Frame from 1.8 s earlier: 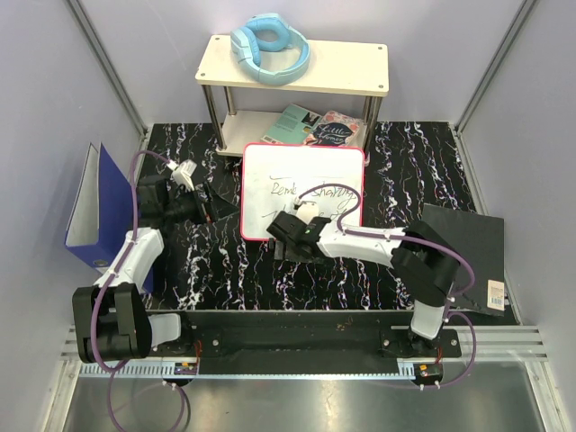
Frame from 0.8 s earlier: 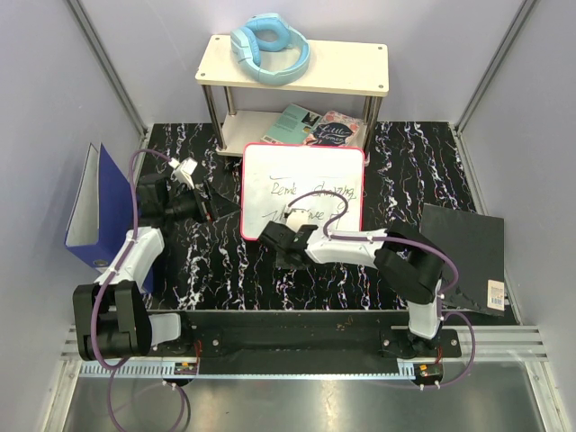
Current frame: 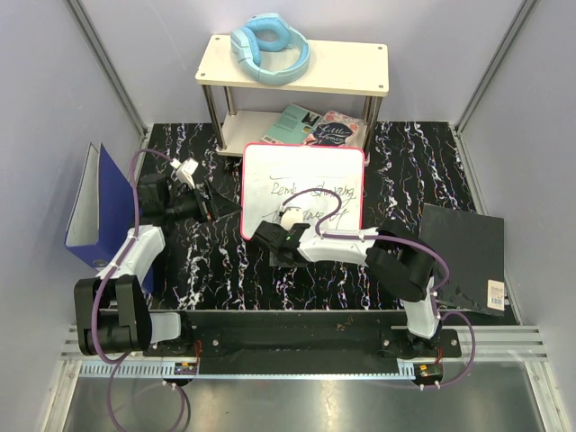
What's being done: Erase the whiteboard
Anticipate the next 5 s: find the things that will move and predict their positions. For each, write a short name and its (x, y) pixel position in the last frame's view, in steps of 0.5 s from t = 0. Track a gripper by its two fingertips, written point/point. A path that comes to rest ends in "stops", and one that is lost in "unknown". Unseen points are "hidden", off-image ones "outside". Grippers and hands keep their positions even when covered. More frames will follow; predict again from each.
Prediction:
yellow bone-shaped eraser: hidden hidden hidden hidden (315, 191) (311, 187) (286, 181) hidden hidden (353, 191) (354, 189)
robot's left gripper: (227, 209)/(241, 206) (227, 209)/(240, 207) (224, 205)/(238, 198) (232, 174)/(243, 167) (258, 157)/(263, 155) (262, 158)/(262, 158) (256, 157)/(256, 157) (254, 160)/(255, 160) (258, 160)/(259, 159) stops
robot's right gripper: (280, 259)/(296, 259) (291, 256)/(293, 256) (301, 250)/(301, 250) (319, 207)/(319, 207) (320, 192)/(320, 192) (315, 193)/(315, 193) (288, 181)/(288, 181) (270, 185)/(270, 185) (300, 197)/(300, 197) (349, 195)/(349, 195) (357, 193)/(357, 193)

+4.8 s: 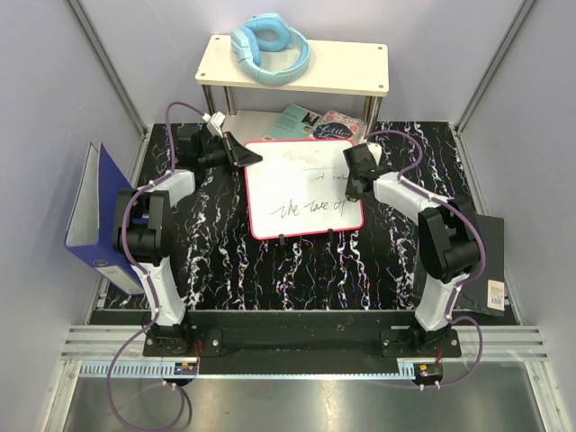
yellow bone-shaped eraser: (353, 191) (355, 187) (337, 168) (303, 164) (276, 167) (308, 176) (352, 186) (358, 201) (354, 209) (323, 213) (273, 221)
robot's right gripper: (356, 194)/(356, 194) (356, 189)/(356, 189) (344, 169)/(344, 169) (302, 171)/(302, 171) (271, 168)/(271, 168) (316, 184)/(316, 184) (353, 186)/(353, 186) (361, 209)/(361, 209) (355, 213)/(355, 213) (328, 215)/(328, 215) (266, 227)/(266, 227)

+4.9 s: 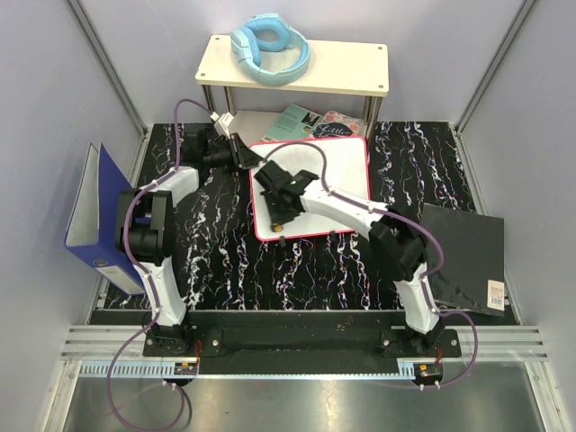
yellow bone-shaped eraser: (276, 220) (254, 223) (263, 206) (284, 192) hidden hidden (365, 214) (374, 221) (380, 232) (378, 237) (378, 238)
robot's left gripper: (265, 162)/(266, 162) (268, 166)/(270, 165) (271, 168)/(272, 168) (271, 168)/(272, 168) (270, 169)/(272, 169) (270, 169)/(272, 168) (271, 168)/(272, 168) (271, 169)/(272, 168) (263, 172)/(264, 171) (257, 177)/(259, 177) (248, 182)/(251, 181)
robot's right gripper: (278, 224)/(278, 224) (255, 224)/(255, 224) (254, 217)/(254, 217) (284, 200)/(284, 200) (303, 204)/(303, 204) (336, 205)/(336, 205) (369, 217)/(369, 217) (379, 221)/(379, 221) (384, 235)/(384, 235) (368, 230)/(397, 238) (362, 221)/(390, 229)

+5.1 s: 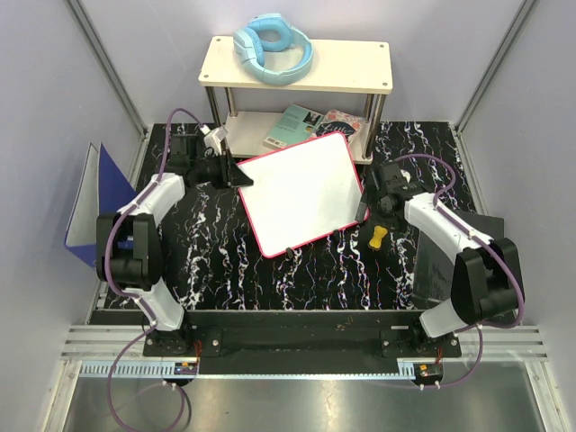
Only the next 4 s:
red-framed whiteboard: (302, 194) (296, 186) (291, 178) (292, 178) (292, 181) (296, 190) (300, 194) stops
robot's left gripper: (246, 182)/(250, 182) (221, 180)/(235, 180) (219, 185)/(233, 186) (222, 185)/(236, 186) (223, 185)/(240, 187) (217, 180)/(241, 183) (211, 175)/(236, 180) (209, 188)/(235, 193) (208, 194)/(234, 200)
robot's right gripper: (361, 221)/(388, 229) (360, 228)/(360, 228) (356, 217)/(356, 217) (332, 192)/(332, 192) (325, 200)/(325, 200) (335, 230)/(335, 230) (332, 236)/(332, 236) (336, 230)/(337, 230) (342, 206)/(371, 207)

